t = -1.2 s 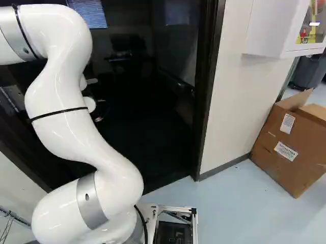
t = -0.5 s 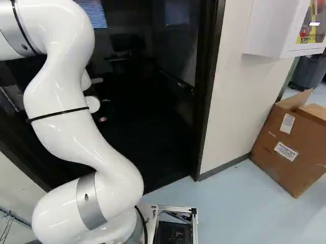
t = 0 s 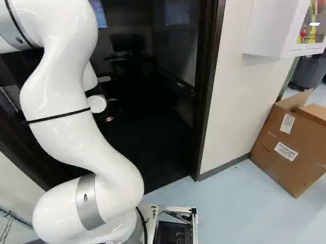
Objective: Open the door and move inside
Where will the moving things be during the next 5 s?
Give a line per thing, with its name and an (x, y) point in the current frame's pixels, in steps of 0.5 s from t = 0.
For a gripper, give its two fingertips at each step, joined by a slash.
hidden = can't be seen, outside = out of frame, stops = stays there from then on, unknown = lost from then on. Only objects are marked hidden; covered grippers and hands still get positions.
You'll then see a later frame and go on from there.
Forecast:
dark door with metal handle: (64, 99) (64, 99) (64, 99) (64, 99) (64, 99) (63, 99) (61, 99) (59, 100) (58, 102) (57, 105) (59, 109)
black robot gripper: (110, 90)/(128, 88) (121, 90)/(140, 89) (129, 95)/(148, 94) (137, 101)/(155, 101) (141, 106)/(160, 106) (142, 107)/(161, 107) stops

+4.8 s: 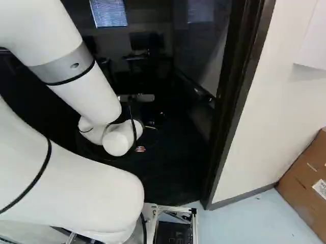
dark door with metal handle: (58, 108) (61, 111) (66, 116) (65, 123) (62, 130) (59, 135) (55, 140) (50, 146) (43, 156) (37, 177) (34, 196)

